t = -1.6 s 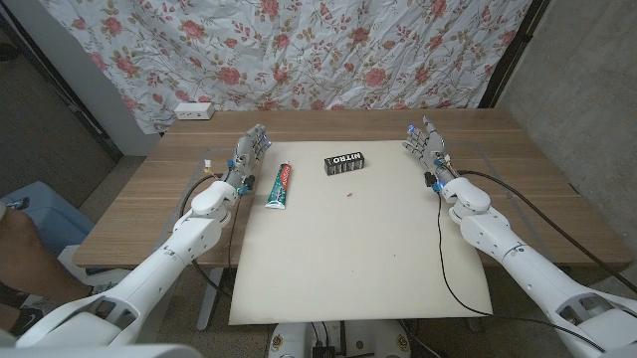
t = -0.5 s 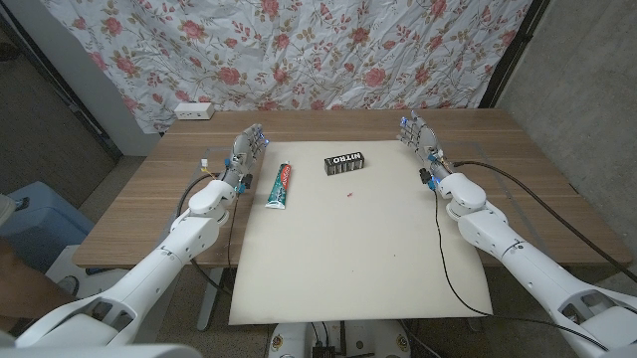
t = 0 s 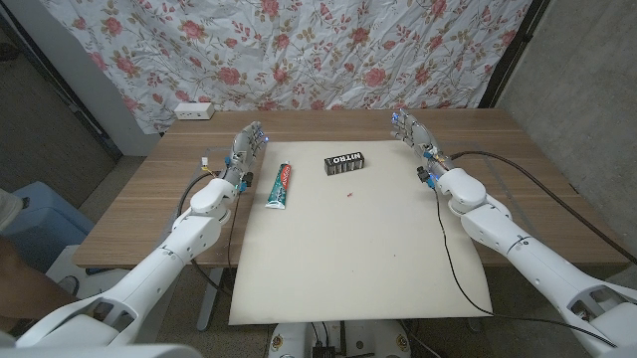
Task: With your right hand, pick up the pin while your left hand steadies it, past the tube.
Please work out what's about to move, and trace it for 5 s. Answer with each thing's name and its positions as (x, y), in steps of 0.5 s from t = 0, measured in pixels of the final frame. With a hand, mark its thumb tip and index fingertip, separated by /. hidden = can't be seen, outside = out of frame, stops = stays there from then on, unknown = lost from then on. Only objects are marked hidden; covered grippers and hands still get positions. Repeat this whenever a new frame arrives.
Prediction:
right robot hand: (401, 109)/(394, 114) (389, 118)/(385, 118) (378, 127)/(377, 122) (367, 138)/(368, 127) (363, 149)/(363, 133) (362, 156)/(360, 139) (362, 163)/(358, 146) (361, 170)/(355, 152) (361, 176)/(353, 158) (360, 182)/(351, 164) (358, 188)/(348, 170)

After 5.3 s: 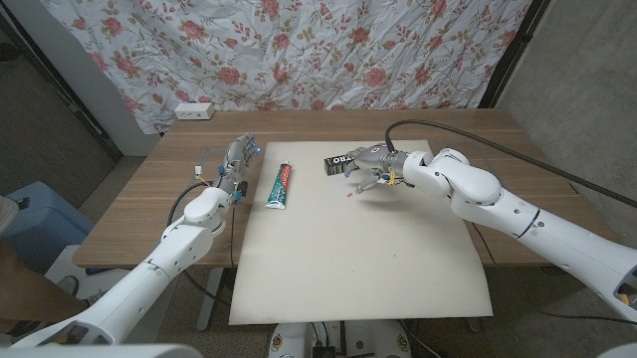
right robot hand: (355, 192)/(346, 175) (352, 195)/(343, 179) (354, 197)/(343, 183) (355, 198)/(343, 187) (355, 199)/(344, 190) (354, 200)/(346, 192) (353, 200)/(348, 194) stops

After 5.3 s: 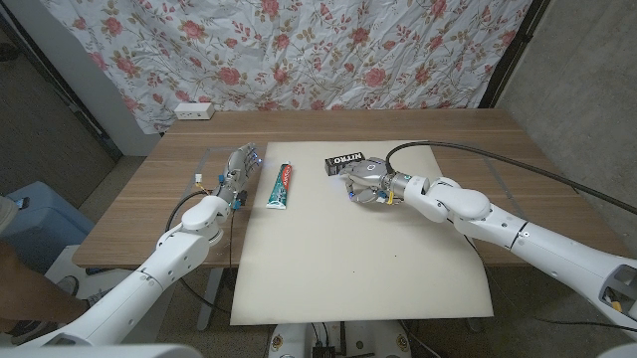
small red pin: (351, 199) (351, 194) (351, 188) (350, 183) (349, 179) (350, 176) (351, 174) (353, 172) (356, 171) stops
left robot hand: (250, 143)/(255, 144) (249, 141)/(254, 142) (249, 139)/(253, 140) (249, 137)/(253, 138) (260, 140)/(264, 139) (276, 144)/(278, 140) (295, 147)/(295, 142) (313, 152)/(311, 145) (330, 158)/(326, 148) (339, 169)/(335, 157) (345, 180)/(341, 166)
right robot hand: (352, 200)/(351, 197) (352, 194)/(351, 192) (352, 189)/(351, 186) (351, 183)/(350, 181) (350, 179)/(349, 177) (350, 176)/(350, 174) (351, 174)/(351, 172) (353, 173)/(354, 170) (356, 172)/(357, 169) stops

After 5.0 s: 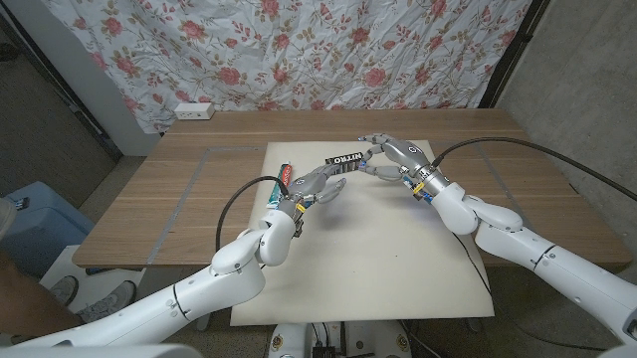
small red pin: (360, 168) (360, 167) (359, 166) (358, 166) (355, 168) (352, 170) (349, 174) (349, 177) (350, 181) (351, 186) (352, 190)
left robot hand: (345, 179)/(341, 165) (347, 188)/(341, 174) (347, 197)/(340, 183) (345, 202)/(338, 188) stops
right robot hand: (359, 169)/(360, 166) (359, 168)/(361, 165) (358, 167)/(360, 164) (357, 167)/(359, 164) (354, 168)/(356, 165) (351, 171)/(353, 168) (348, 174)/(350, 172) (348, 177)/(350, 175) (349, 182)/(351, 179) (351, 187)/(351, 184) (353, 191)/(352, 188)

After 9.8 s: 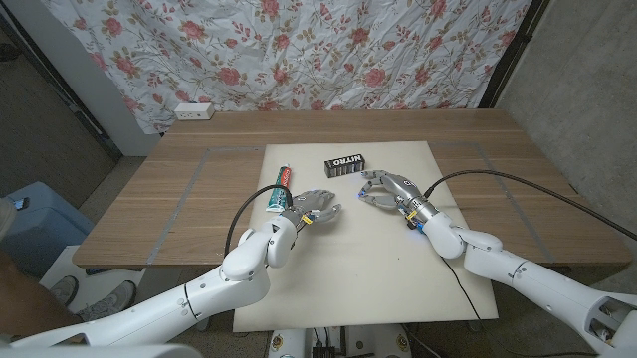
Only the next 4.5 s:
left robot hand: (340, 205)/(334, 194) (340, 205)/(334, 194) (340, 205)/(334, 194) (339, 204)/(333, 193) (337, 202)/(332, 192) (336, 199)/(330, 189) (333, 193)/(328, 183) (326, 183)/(321, 174) (315, 171)/(310, 162) (303, 161)/(299, 153)
right robot hand: (359, 198)/(360, 195) (359, 198)/(360, 195) (358, 200)/(359, 194) (357, 201)/(356, 191) (356, 200)/(355, 185) (355, 199)/(355, 181) (355, 196)/(355, 177) (356, 189)/(357, 168) (359, 179)/(361, 156) (363, 167)/(367, 147)

